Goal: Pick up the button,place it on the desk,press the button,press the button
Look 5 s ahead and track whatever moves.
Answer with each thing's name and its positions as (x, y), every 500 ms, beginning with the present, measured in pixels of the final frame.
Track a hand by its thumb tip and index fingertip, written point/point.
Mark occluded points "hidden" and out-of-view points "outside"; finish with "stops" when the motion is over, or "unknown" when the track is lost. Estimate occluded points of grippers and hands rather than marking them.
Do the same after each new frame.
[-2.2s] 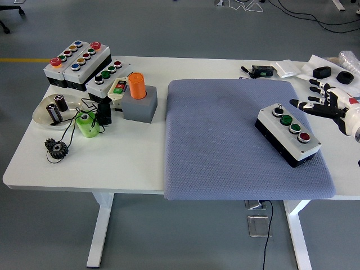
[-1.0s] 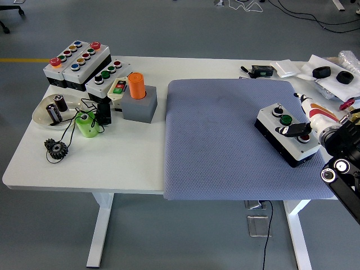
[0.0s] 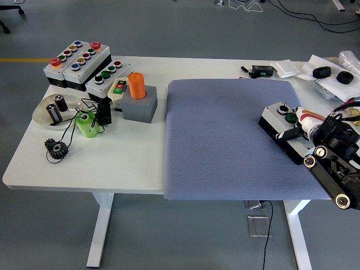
white and black four-button control box: (292, 133) (299, 127) (264, 103) (232, 116) (231, 130) (242, 135) (245, 135) stops
five-fingered robot hand: (276, 137)/(293, 110) (285, 134)/(301, 105) (258, 116)/(271, 80) (226, 133)/(224, 94) (227, 147)/(217, 110) (237, 151)/(224, 117) (246, 149)/(234, 112) (259, 145)/(248, 105) (278, 134)/(276, 100) (270, 132)/(273, 119) (265, 134)/(269, 122)

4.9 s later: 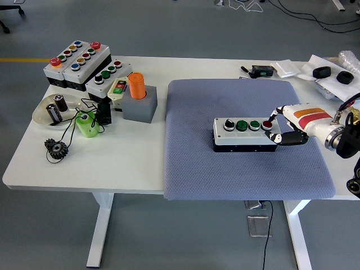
five-fingered robot hand: (265, 133)/(269, 121) (264, 140)/(268, 126) (254, 130)/(257, 117) (255, 139)/(257, 124) (255, 116)/(259, 104) (325, 51)/(323, 25) outside outside outside outside outside

